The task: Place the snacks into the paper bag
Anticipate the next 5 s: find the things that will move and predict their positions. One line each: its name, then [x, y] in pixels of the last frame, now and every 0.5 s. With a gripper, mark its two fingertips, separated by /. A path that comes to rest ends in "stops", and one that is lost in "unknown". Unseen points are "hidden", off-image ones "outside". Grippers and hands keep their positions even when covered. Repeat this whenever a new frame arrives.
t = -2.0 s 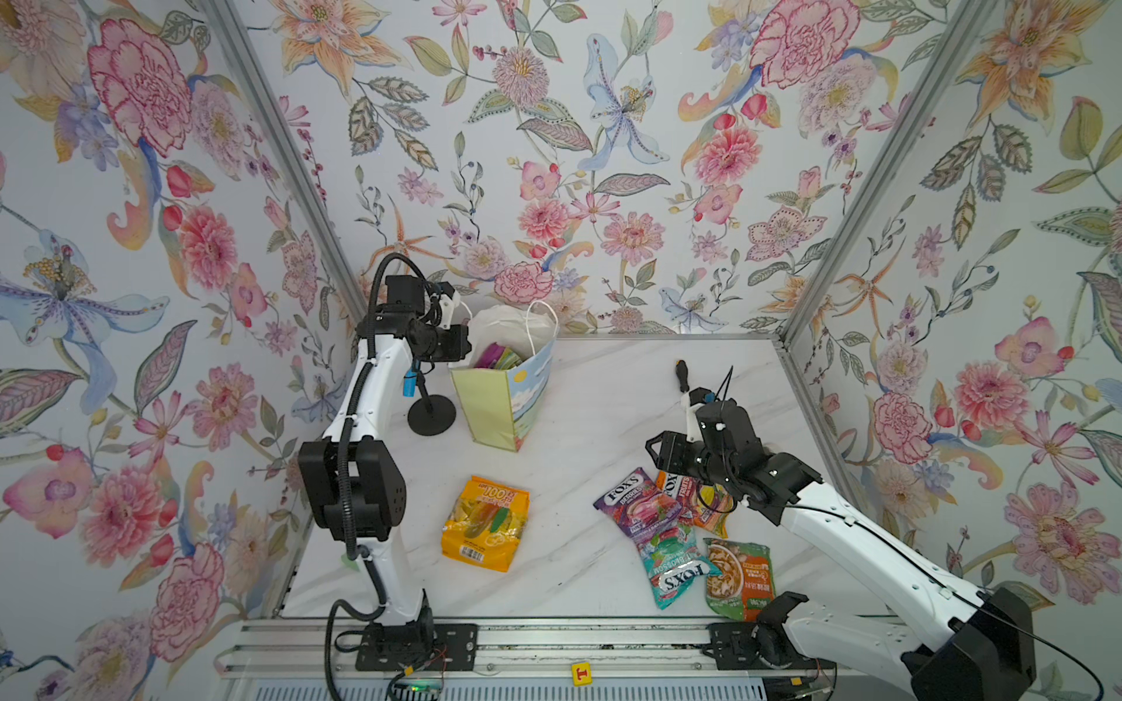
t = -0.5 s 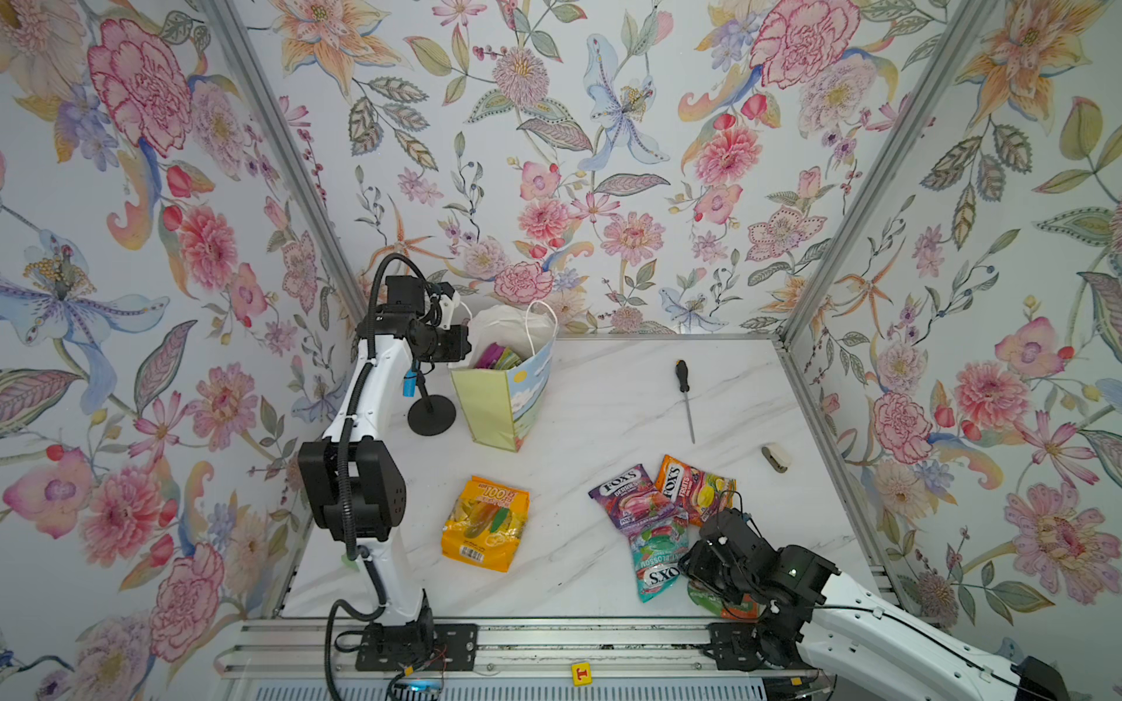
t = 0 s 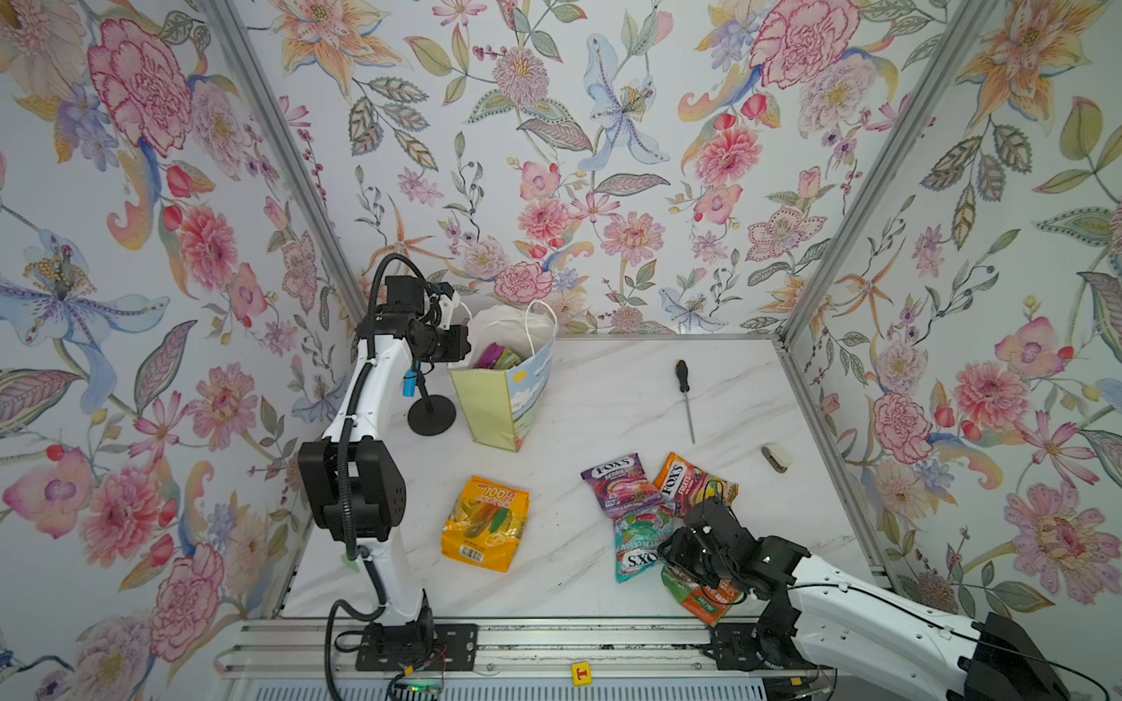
teal Fox's candy bag: [647, 542] [635, 534] [629, 533] [628, 526] [629, 506] [620, 447] [605, 366] [595, 313] [580, 279] [553, 284] [525, 292]
purple Fox's candy bag: [621, 485] [615, 478] [614, 477] [611, 475] [602, 470] stops
robot's right gripper: [659, 549]/[675, 560] [654, 532]/[663, 538] [650, 539]/[662, 547] [652, 545]/[653, 546] [637, 486]/[638, 486] [630, 444]/[631, 444] [623, 340]/[624, 340] [609, 284]/[610, 284] [596, 252]/[597, 252] [565, 256]/[565, 256] [541, 244]/[542, 244]

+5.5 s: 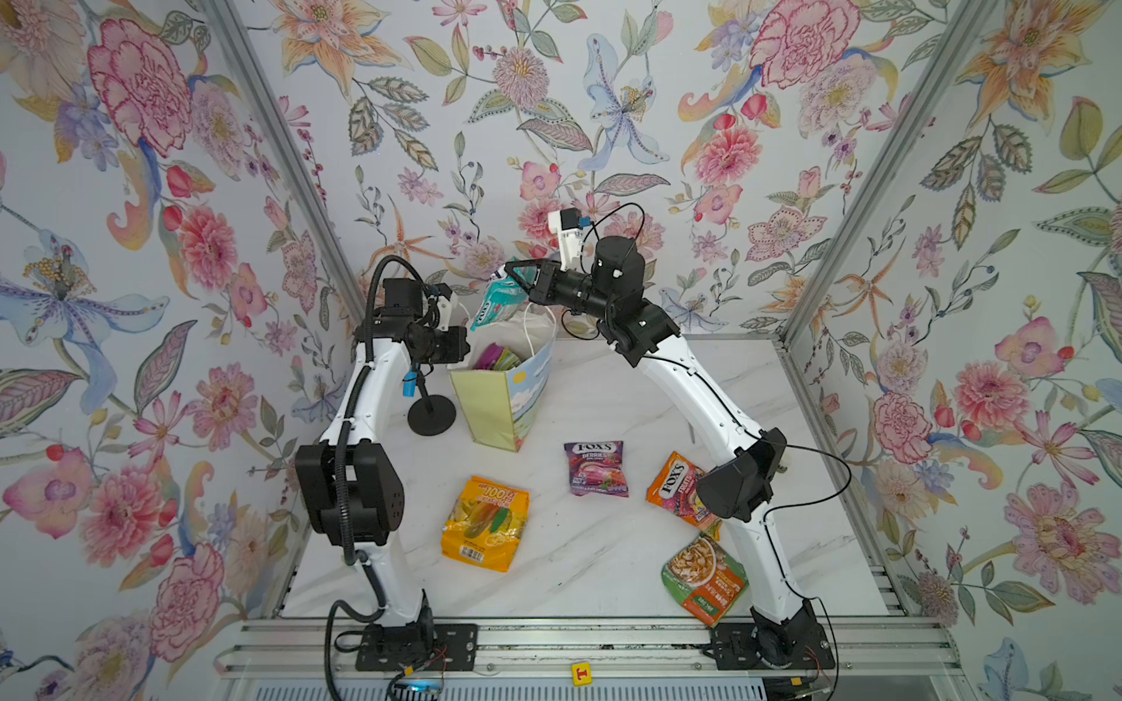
teal Fox's candy bag: [498, 300] [499, 329] [513, 346] [522, 350] [515, 362] hidden hidden hidden hidden hidden hidden
green and orange food packet: [707, 578] [707, 578] [707, 578] [707, 578] [707, 578] [707, 578] [707, 578] [707, 580] [705, 582] [699, 576] [643, 550]
robot's right gripper: [506, 265]/[507, 265] [503, 303]/[504, 303] [520, 313]/[520, 313] [529, 319]/[530, 319] [534, 311]/[543, 314] [557, 307]/[568, 309] [623, 393]/[638, 396] [661, 504]/[695, 507] [695, 552]/[743, 575] [697, 559]/[743, 589] [637, 524]/[668, 545]

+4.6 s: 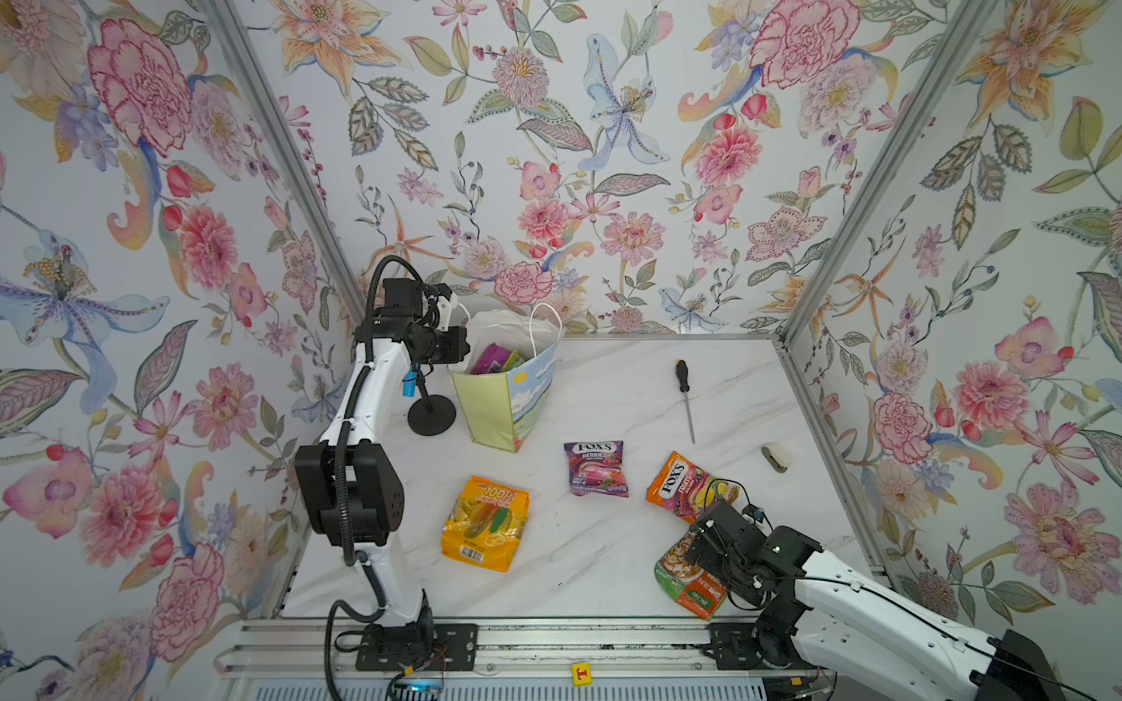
green and orange food packet: [698, 575] [634, 546] [609, 533] [595, 522] [611, 528] [619, 531] [619, 531] [618, 530] [608, 524] [606, 513] [612, 502]
robot's right gripper: [692, 555]/[735, 583] [633, 523]/[661, 543] [638, 528]/[645, 534] [630, 521]/[631, 521] [614, 473]/[615, 473] [624, 497]/[640, 501] [646, 538]/[664, 548] [631, 535]/[646, 545] [634, 536]/[637, 538] [636, 520]/[637, 521] [634, 492]/[634, 493]

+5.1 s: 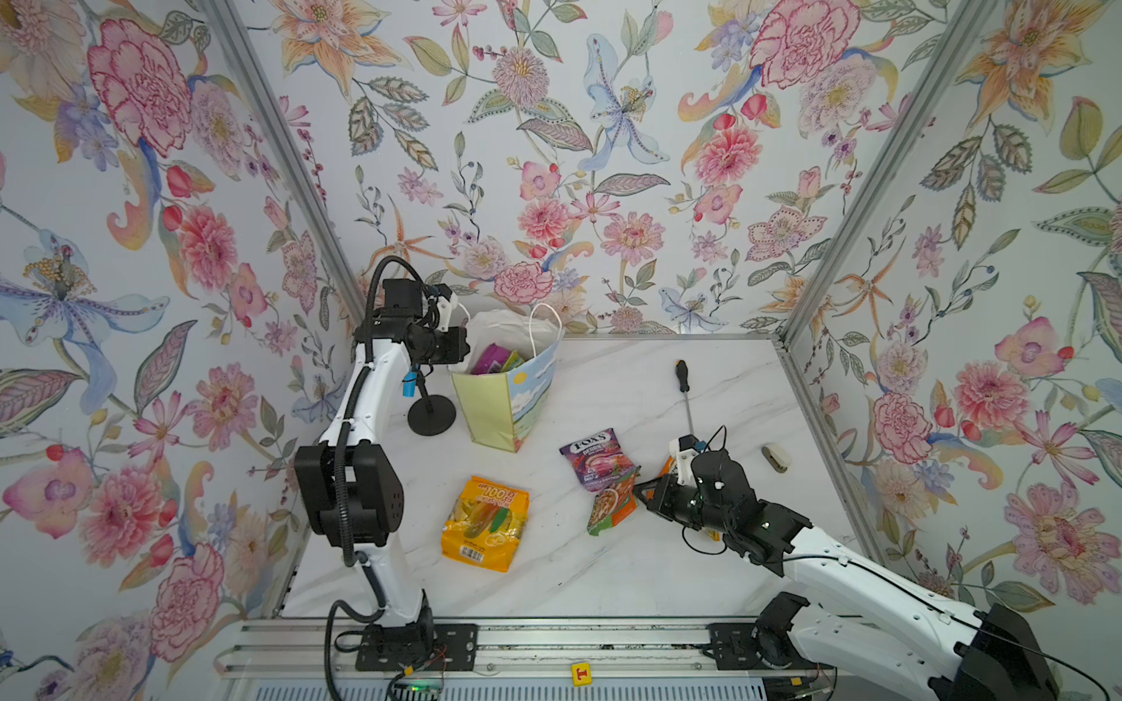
green and orange food packet: [614, 499] [623, 455] [607, 398] [552, 431] [550, 431] [550, 431] [550, 431] [550, 423] [568, 382] [586, 329] [561, 290]
robot's right gripper: [634, 489]/[635, 489] [632, 451]/[633, 452] [616, 380]/[617, 380] [581, 304]/[582, 305] [577, 376]/[595, 377] [531, 444]/[561, 431] [524, 450]/[552, 434] [540, 440]/[541, 440] [552, 403]/[553, 402] [591, 347]/[593, 347] [562, 279]/[563, 279]

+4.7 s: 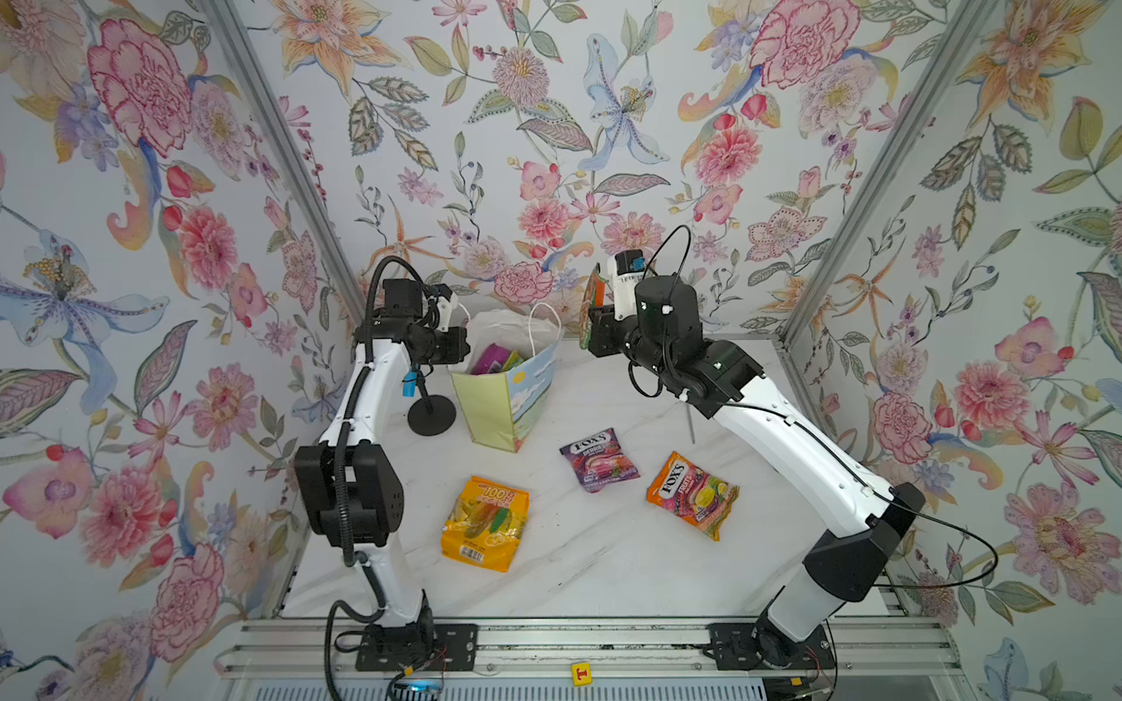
green and orange food packet: [593, 305] [540, 280] [528, 313] [532, 337] [531, 337] [528, 340] [526, 339] [521, 338] [518, 340] [517, 349] [517, 359]
robot's right gripper: [590, 311]/[591, 311] [538, 281]/[539, 281] [520, 318]/[521, 318] [531, 332]/[532, 332] [526, 332]/[530, 333] [525, 318]/[538, 318] [517, 324]/[526, 324] [516, 319]/[517, 319] [508, 319]/[509, 320] [519, 328]/[522, 330] [536, 320]/[549, 325]

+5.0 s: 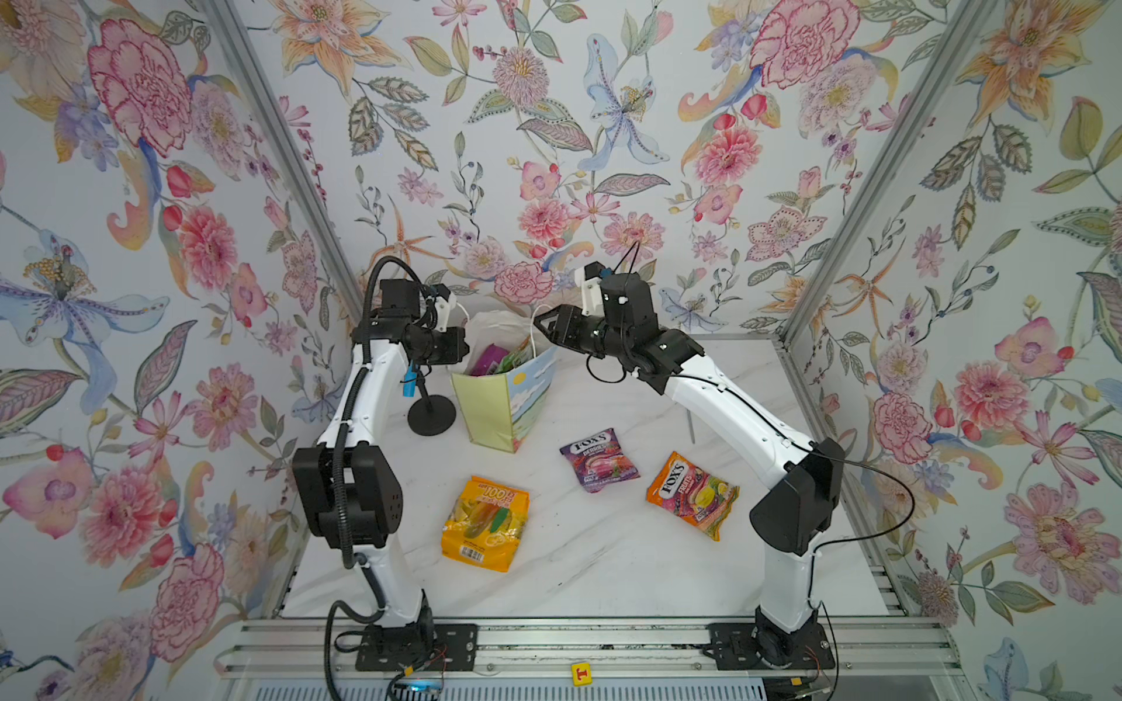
purple Fox's candy bag: [600, 459] [600, 459] [600, 459] [600, 459] [600, 459] [600, 457] [607, 433] [602, 382] [556, 348] [508, 336] [491, 339]
robot's right gripper: [535, 320]/[549, 325] [622, 407]/[642, 413] [634, 478]/[650, 489] [622, 477]/[636, 490] [616, 475]/[627, 488] [617, 475]/[617, 476] [611, 424]/[611, 425] [605, 380]/[606, 380] [548, 332]/[549, 332] [495, 320]/[496, 320] [494, 317]/[494, 317]

